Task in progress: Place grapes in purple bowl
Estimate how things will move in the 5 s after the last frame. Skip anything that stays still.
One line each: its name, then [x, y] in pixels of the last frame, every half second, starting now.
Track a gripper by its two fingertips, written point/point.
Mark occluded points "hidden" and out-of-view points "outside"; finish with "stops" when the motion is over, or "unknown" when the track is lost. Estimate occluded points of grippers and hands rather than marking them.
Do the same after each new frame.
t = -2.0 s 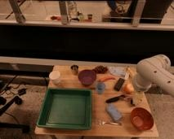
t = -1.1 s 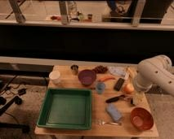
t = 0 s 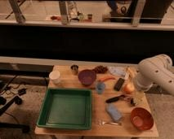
robot's right gripper: [135, 101]/[132, 81] [135, 100]/[132, 81] [134, 96]/[130, 77] [129, 90]/[125, 73] [125, 83]/[120, 67] [123, 81]/[118, 66] [122, 81]/[118, 66] [119, 78]/[116, 64] [117, 76]/[114, 62] [114, 75]/[111, 61] [110, 76]/[106, 63]

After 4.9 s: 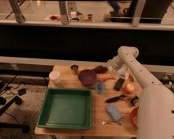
robot's right gripper: [111, 76]/[107, 62] [107, 75]/[102, 61] [107, 73]/[103, 60] [106, 75]/[102, 62] [105, 74]/[100, 61] [104, 74]/[99, 61] [103, 75]/[98, 62] [103, 75]/[98, 63] [101, 72]/[99, 67] [102, 69]/[101, 68] [105, 67]/[104, 66]

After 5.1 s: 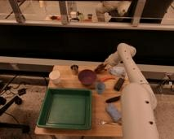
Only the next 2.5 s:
bunch of dark red grapes: [101, 68] [101, 65] [101, 63] [98, 64] [93, 63] [88, 65]
robot's right gripper: [105, 67]/[104, 65] [105, 64]/[105, 62] [105, 62]/[104, 60] [100, 62]/[100, 60] [94, 63]/[93, 61] [89, 65]/[88, 63]

